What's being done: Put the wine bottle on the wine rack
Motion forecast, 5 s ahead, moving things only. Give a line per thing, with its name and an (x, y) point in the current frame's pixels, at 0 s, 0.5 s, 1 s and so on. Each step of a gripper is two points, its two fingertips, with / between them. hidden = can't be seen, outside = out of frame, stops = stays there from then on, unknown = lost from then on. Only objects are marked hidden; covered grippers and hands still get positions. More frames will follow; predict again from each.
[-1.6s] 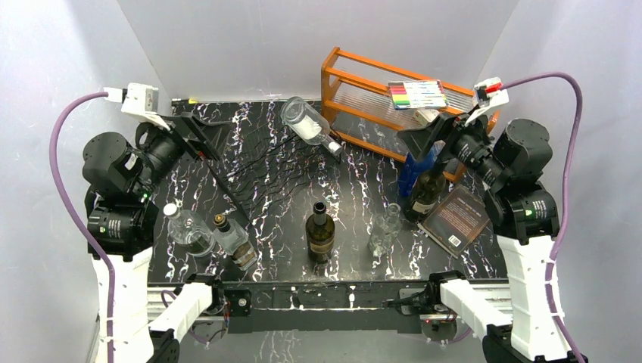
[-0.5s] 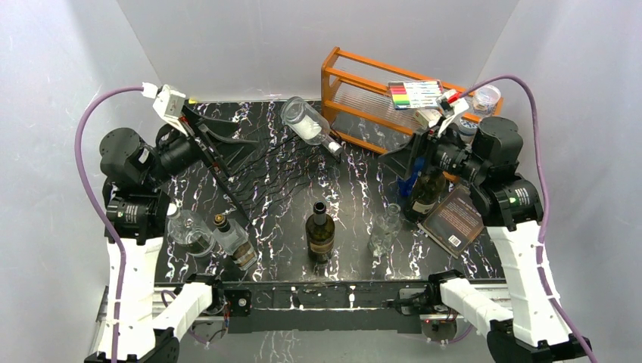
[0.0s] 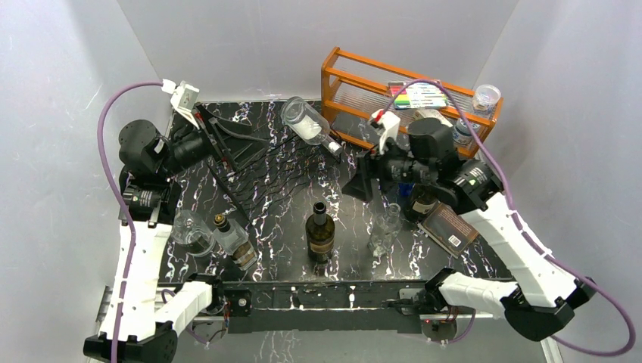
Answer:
brown wine bottle: (320, 234) (321, 231) (322, 229) (323, 227) (329, 207) (319, 192) (312, 199) (305, 190) (295, 171) (298, 166) (298, 163)
robot's left gripper: (252, 127)/(268, 140) (249, 124)/(266, 136) (240, 125)/(262, 136) (242, 131)/(264, 144) (285, 159)/(300, 176) (311, 178)/(320, 203) (318, 190)/(320, 213) (310, 179)/(315, 205) (302, 147)/(306, 175) (301, 148)/(301, 173) (299, 147)/(298, 172)
robot's right gripper: (342, 189)/(360, 174) (309, 227)/(323, 203) (310, 218)/(316, 208) (315, 206)/(321, 198) (333, 184)/(342, 177) (327, 169)/(336, 164) (323, 173)/(332, 168) (323, 182)/(347, 169) (319, 176)/(346, 164) (312, 182)/(334, 170) (308, 193)/(326, 182)

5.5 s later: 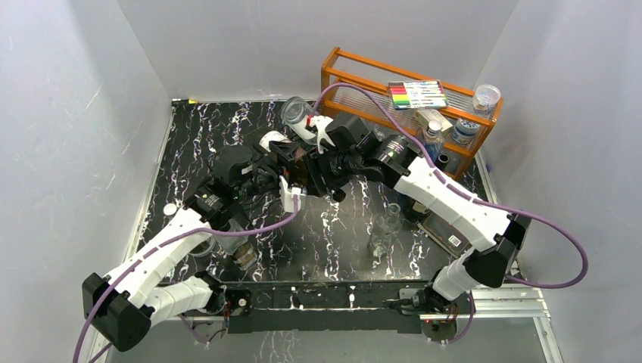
brown wine bottle: (298, 163) (302, 167) (305, 171) (307, 178) (309, 186) (298, 200) (293, 214) (289, 222) (284, 217) (280, 216) (275, 212)
robot's left gripper: (299, 146)/(298, 171) (300, 148)/(299, 178) (299, 141)/(303, 175) (289, 161)/(297, 198) (288, 144)/(293, 183) (242, 106)/(279, 122) (256, 94)/(292, 102) (255, 98)/(291, 105) (257, 97)/(292, 104) (266, 95)/(300, 104) (263, 94)/(298, 104)
robot's right gripper: (306, 192)/(321, 183) (314, 196)/(322, 191) (321, 194)/(329, 189) (322, 204)/(329, 198) (335, 196)/(343, 190) (334, 212)/(342, 206) (322, 227)/(328, 220) (318, 236)/(324, 229) (308, 237)/(315, 230) (303, 237)/(310, 232) (296, 235)/(303, 231)

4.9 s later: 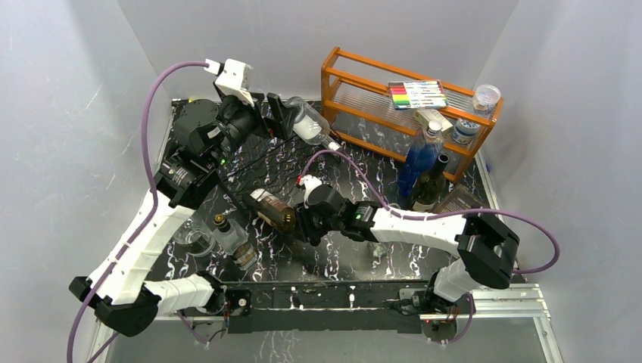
brown wine bottle: (276, 213) (270, 207) (266, 202) (263, 195) (254, 194) (249, 195) stops
robot's left gripper: (264, 95)/(299, 105) (264, 96)/(299, 106) (263, 97)/(297, 108) (262, 98)/(297, 109) (263, 101)/(298, 113) (264, 102)/(298, 114) (261, 103)/(296, 116) (241, 96)/(278, 110) (259, 121)/(292, 136) (246, 142)/(278, 163) (246, 151)/(275, 175)
robot's right gripper: (293, 235)/(300, 231) (288, 231)/(295, 227) (281, 228)/(288, 223) (277, 219)/(285, 215) (267, 219)/(274, 216) (254, 222)/(269, 214) (257, 221)/(275, 212) (286, 200)/(309, 189) (361, 167)/(392, 165) (380, 202)/(409, 199) (385, 209)/(399, 208)

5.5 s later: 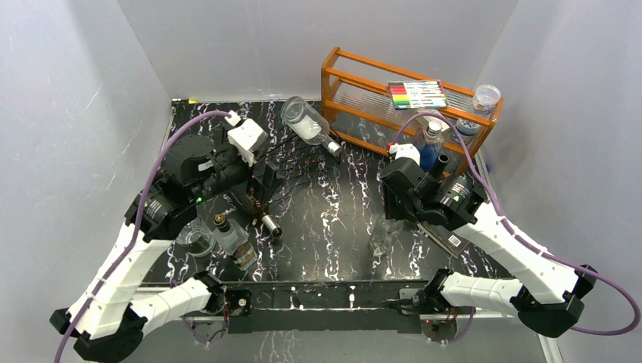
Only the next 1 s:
clear unlabeled glass bottle: (385, 231) (370, 219) (358, 213)
robot's left gripper: (259, 152)/(286, 177) (306, 164)/(325, 185) (339, 205)/(349, 229)
robot's right gripper: (386, 208)/(397, 206) (372, 196)/(382, 194) (366, 191)/(376, 191)

